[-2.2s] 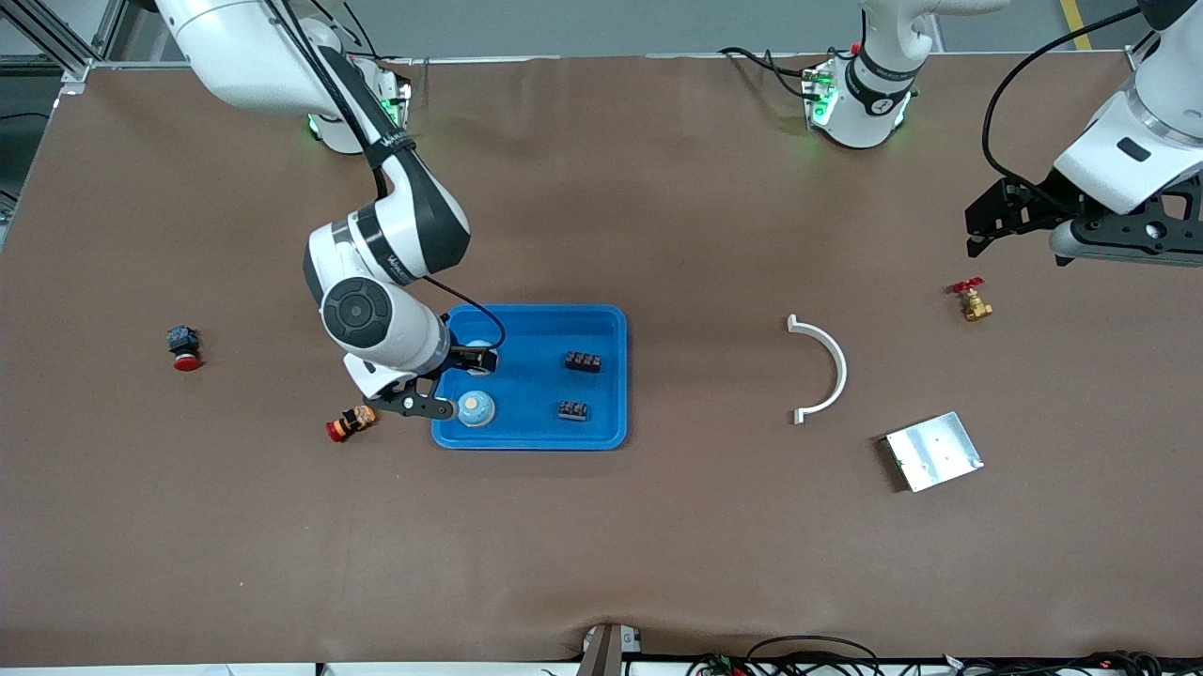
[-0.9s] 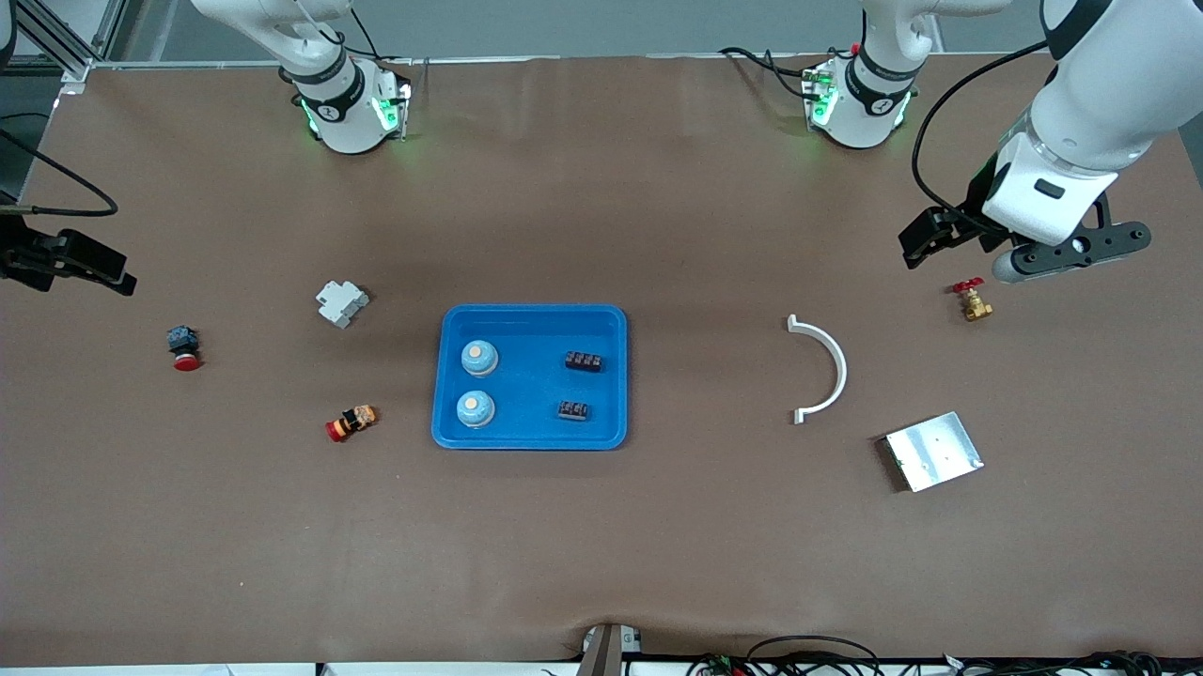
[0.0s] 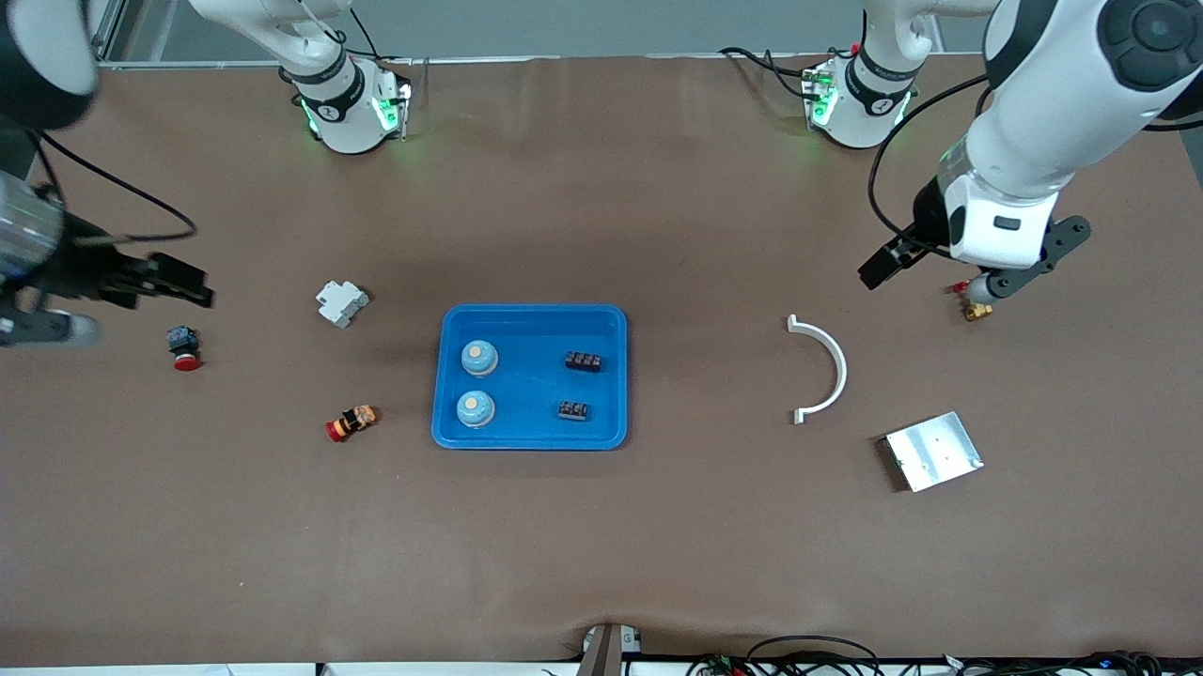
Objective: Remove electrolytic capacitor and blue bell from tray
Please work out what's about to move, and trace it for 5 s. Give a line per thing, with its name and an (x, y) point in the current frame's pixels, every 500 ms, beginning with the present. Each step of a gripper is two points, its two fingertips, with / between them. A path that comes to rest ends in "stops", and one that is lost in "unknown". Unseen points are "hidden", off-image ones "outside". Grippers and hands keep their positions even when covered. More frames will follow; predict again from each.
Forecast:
blue bell: (479, 355) (479, 355) (479, 355) (479, 355) (479, 355) (479, 355) (479, 355) (479, 355) (476, 356) (449, 359) (317, 362)
robot's left gripper: (867, 284)/(919, 246) (784, 322)/(820, 271) (705, 358)/(726, 302) (651, 358)/(660, 302) (626, 364)/(629, 310) (608, 370)/(612, 319) (589, 382)/(595, 334) (580, 381)/(587, 335) (579, 384)/(587, 339) (578, 380)/(586, 337) (580, 372)/(584, 357)
robot's right gripper: (144, 303)/(213, 301) (321, 342)/(382, 346) (426, 325)/(478, 339) (454, 337)/(501, 352) (460, 342)/(503, 362) (464, 337)/(502, 366) (465, 337)/(502, 366) (466, 338)/(501, 366) (471, 345)/(495, 364) (449, 339)/(477, 357) (304, 351)/(338, 356)

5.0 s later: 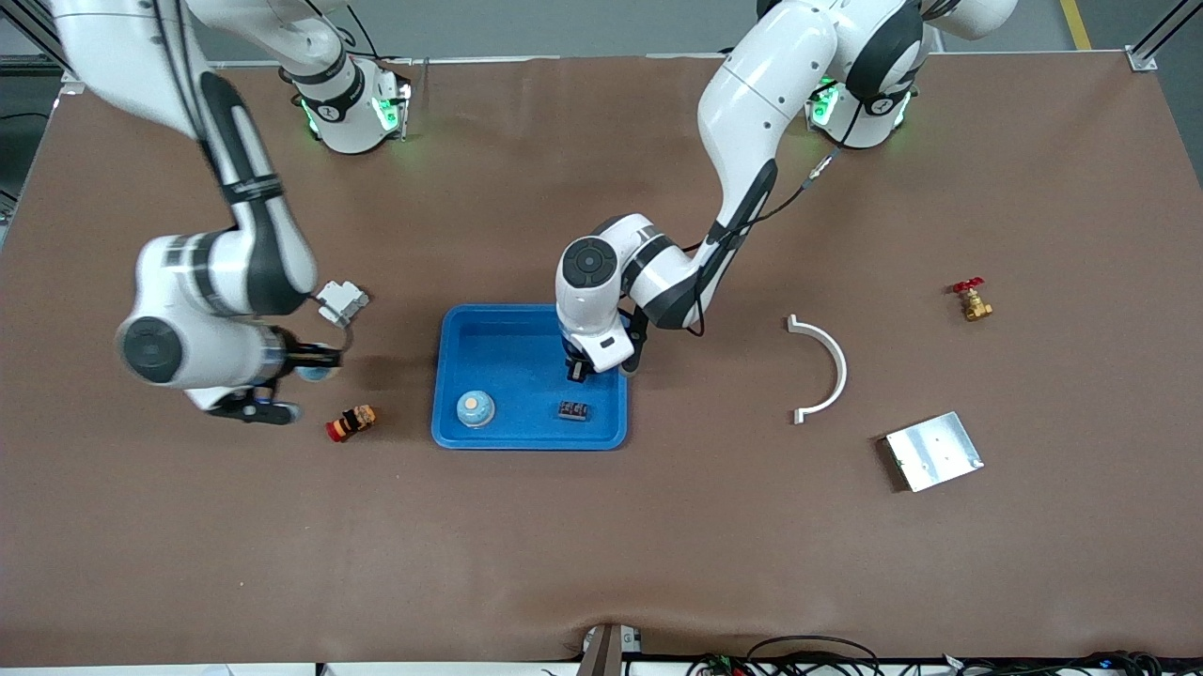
blue bell: (316, 362) (199, 349) (218, 340) (230, 335) (231, 334) (231, 334) hidden (231, 334) stops
robot's left gripper: (580, 372)/(584, 357) (576, 373)/(585, 360) (575, 370)/(588, 359) (601, 371)/(617, 363) (628, 366)/(645, 361) (659, 370)/(676, 369) (707, 380)/(725, 382) (729, 372)/(747, 375) (738, 374)/(754, 379) (764, 379)/(780, 384) (767, 376)/(782, 381)
robot's right gripper: (303, 351)/(337, 356) (183, 343)/(217, 338) (201, 334)/(232, 330) (192, 341)/(239, 336) (205, 364)/(251, 358) (313, 383)/(363, 386) (410, 379)/(456, 401) (456, 386)/(490, 420) stops

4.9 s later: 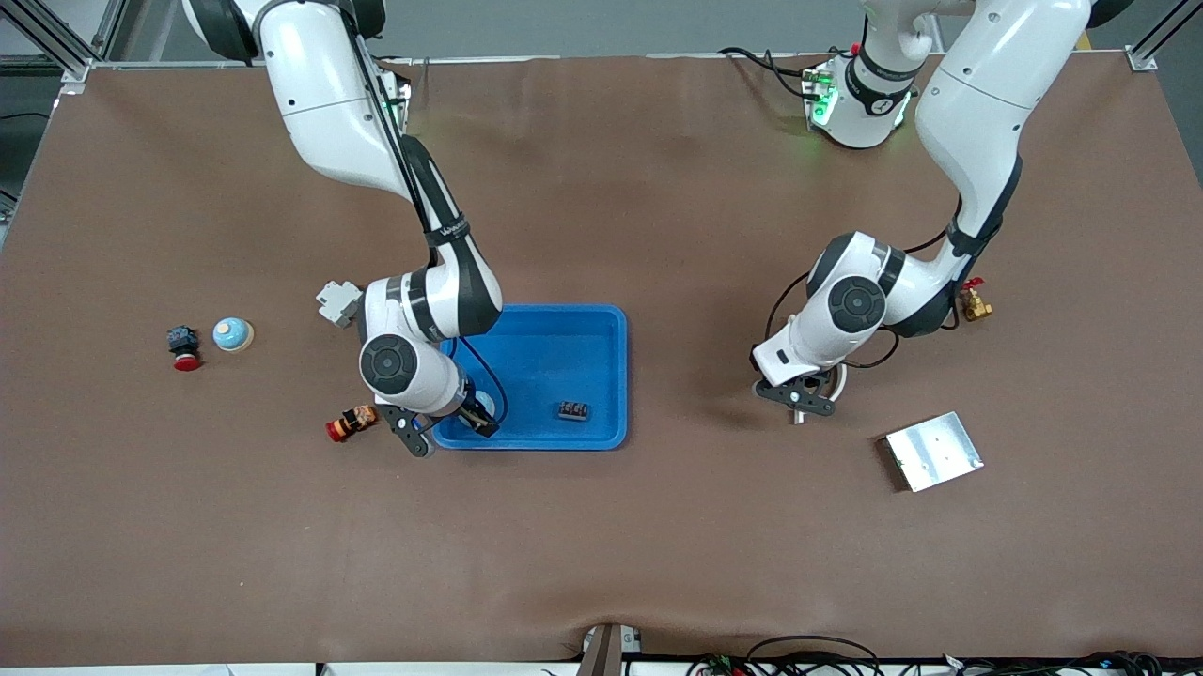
blue bell: (476, 407) (474, 406) (446, 400) (341, 399) (302, 404) (290, 407) stops
robot's left gripper: (767, 377)/(782, 381) (767, 376)/(784, 381) (762, 376)/(809, 386) (752, 386)/(801, 382) (726, 388)/(771, 368) (698, 400)/(732, 365) (650, 416)/(669, 370) (638, 421)/(651, 372) (625, 425)/(637, 377) (601, 417)/(611, 370) (580, 419)/(589, 374)
robot's right gripper: (459, 385)/(489, 421) (465, 393)/(486, 417) (440, 385)/(466, 406) (310, 389)/(341, 398) (265, 398)/(296, 402) (265, 401)/(305, 405) (228, 402)/(278, 407) (120, 358)/(181, 361) (53, 302)/(124, 300) (40, 302)/(113, 304) (36, 294)/(112, 300)

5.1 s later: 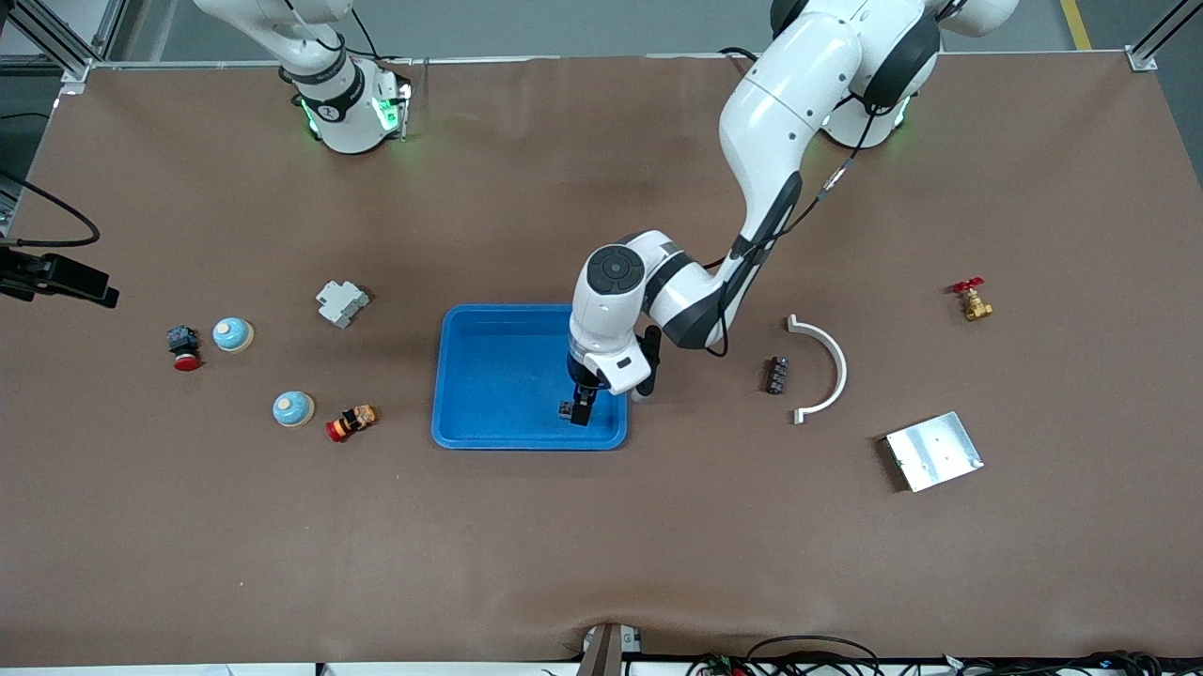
black electrolytic capacitor: (573, 409) (573, 409) (573, 409) (573, 409) (573, 408) (574, 407) (576, 406) (605, 405) (662, 399) (758, 386) (827, 383)
robot's left gripper: (578, 420)/(586, 375) (572, 425)/(580, 381) (575, 428)/(583, 385) (573, 427)/(581, 385) (571, 423)/(579, 388) (573, 416)/(577, 401) (578, 412)/(587, 398) (606, 417)/(619, 405) (669, 406)/(686, 397) (758, 393)/(776, 388) (838, 389)/(857, 389)
robot's right gripper: (36, 294)/(113, 300) (30, 291)/(106, 299) (39, 288)/(115, 298) (15, 272)/(92, 286) (12, 267)/(88, 282) (9, 267)/(86, 281) outside/(79, 276) (1, 264)/(81, 274) outside/(73, 267) stops

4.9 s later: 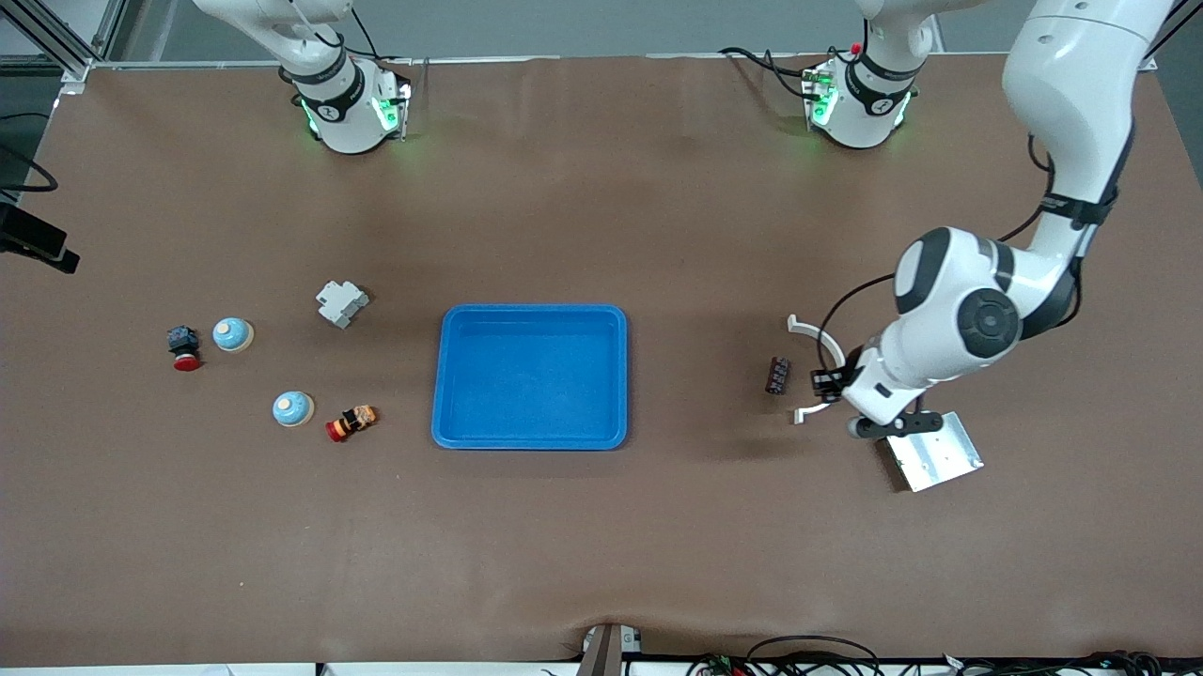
black electrolytic capacitor: (823, 385) (838, 378) (852, 372) (868, 375) stops
robot's left gripper: (820, 391)/(838, 390) (846, 380)/(865, 382) (847, 379)/(866, 382) (870, 383)/(888, 387) (869, 384)/(886, 388) (869, 381)/(886, 385) (869, 381)/(886, 384) (862, 379)/(908, 389) (869, 386)/(917, 396) (866, 397)/(916, 406) (886, 405)/(939, 411)

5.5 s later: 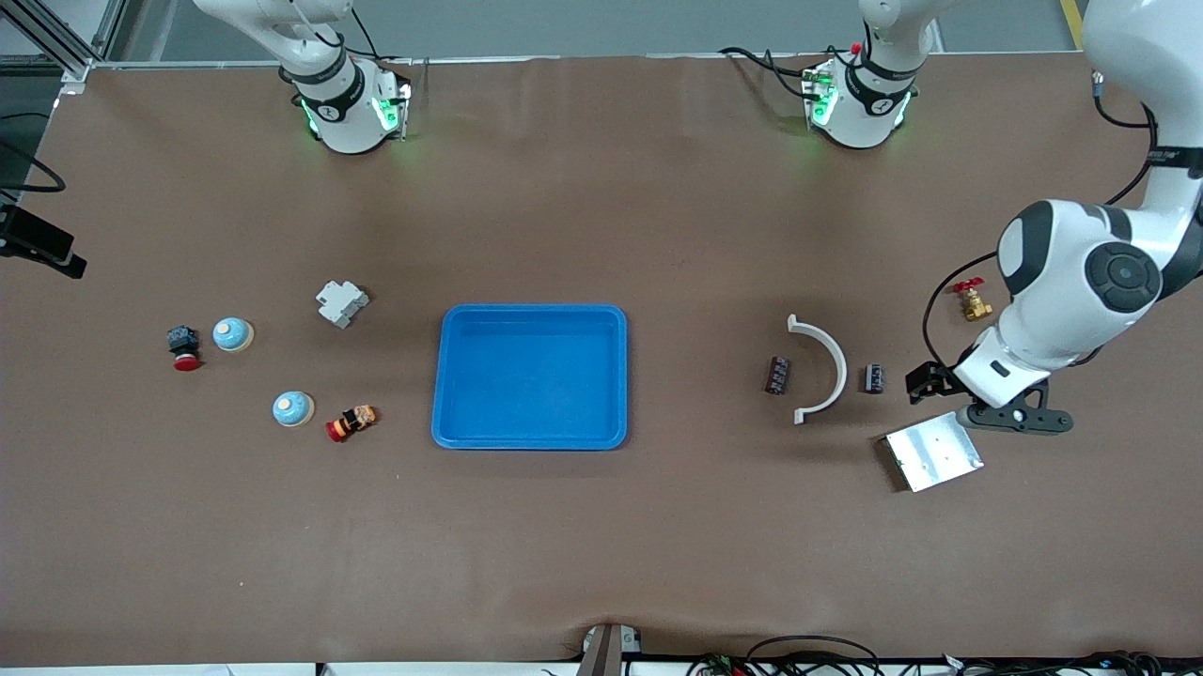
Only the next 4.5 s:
robot's left gripper: (915, 401)/(973, 406) (947, 382)/(1010, 382) (973, 337)/(1040, 339) (990, 273)/(1065, 277) (1029, 235)/(1110, 240) (1041, 221)/(1125, 227) (1044, 218)/(1131, 223) (1052, 223)/(1140, 228) (1042, 221)/(1132, 232) (1037, 220)/(1127, 232)

